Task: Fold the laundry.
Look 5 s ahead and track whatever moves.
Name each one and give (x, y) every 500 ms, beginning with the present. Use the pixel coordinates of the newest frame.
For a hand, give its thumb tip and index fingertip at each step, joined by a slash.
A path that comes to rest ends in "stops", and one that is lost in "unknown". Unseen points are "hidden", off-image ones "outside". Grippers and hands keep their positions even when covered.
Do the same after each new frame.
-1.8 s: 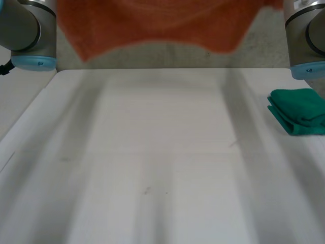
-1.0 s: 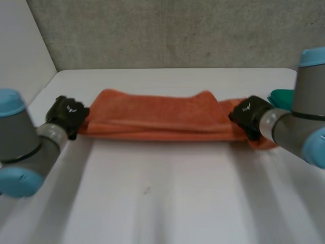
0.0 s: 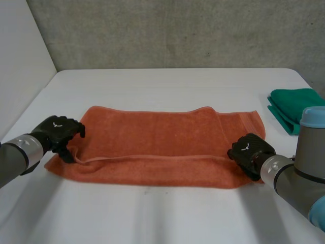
orange towel: (162, 148) (162, 148) (163, 148) (164, 148) (165, 138) (168, 114) (171, 90) (169, 70) (166, 104) (167, 143) (169, 142)
left hand: (70, 161)/(83, 136) (68, 165)/(82, 144) (66, 162)/(79, 146) (63, 155)/(76, 141) (63, 136)/(74, 121) (64, 96)/(73, 82) (65, 57)/(72, 42) (72, 58)/(76, 43) (59, 111)/(67, 96) (62, 140)/(74, 126) (77, 125)/(85, 112)
right hand: (249, 175)/(231, 157) (249, 175)/(231, 157) (254, 179)/(236, 157) (270, 185)/(252, 159) (282, 163)/(266, 137) (281, 104)/(269, 83) (281, 46)/(272, 29) (268, 49)/(260, 33) (270, 119)/(255, 102) (276, 149)/(258, 132) (268, 130)/(256, 116)

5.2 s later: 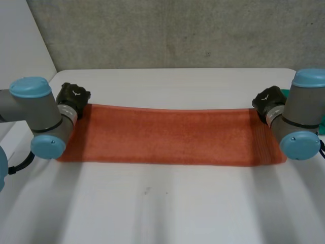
orange towel: (170, 136) (173, 140) (173, 140) (183, 141) (198, 142) (172, 147) (171, 150) (171, 153) (160, 154) stops
left hand: (81, 114)/(88, 102) (88, 127)/(97, 95) (107, 138)/(119, 95) (101, 130)/(112, 85) (91, 115)/(100, 67) (108, 128)/(121, 80) (134, 142)/(149, 95) (116, 128)/(125, 79) (114, 135)/(119, 86) (134, 168)/(139, 125) (142, 157)/(157, 109)
right hand: (263, 120)/(254, 107) (269, 111)/(261, 76) (269, 170)/(257, 140) (248, 144)/(235, 127) (207, 120)/(186, 98) (178, 149)/(154, 117) (215, 164)/(200, 135) (200, 151)/(179, 127) (165, 167)/(140, 132) (179, 171)/(165, 133) (182, 180)/(168, 139)

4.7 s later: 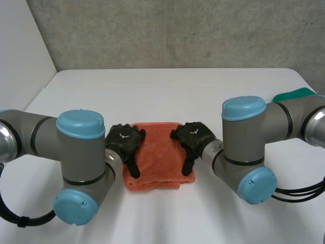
orange towel: (159, 156) (158, 155) (158, 154) (160, 151) (192, 142) (237, 131) (237, 133) (237, 134) (237, 134) (238, 135) (240, 128)
left hand: (137, 176)/(143, 134) (146, 143)/(166, 92) (152, 125)/(180, 70) (153, 128)/(180, 74) (152, 129)/(179, 75) (152, 132)/(178, 78) (152, 135)/(178, 81) (151, 138)/(177, 84) stops
right hand: (185, 174)/(173, 136) (179, 183)/(165, 142) (173, 187)/(157, 147) (170, 179)/(156, 146) (208, 157)/(196, 130) (259, 138)/(247, 113) (252, 144)/(240, 121) (246, 149)/(232, 128) (249, 154)/(235, 129) (254, 158)/(240, 129) (257, 148)/(244, 121)

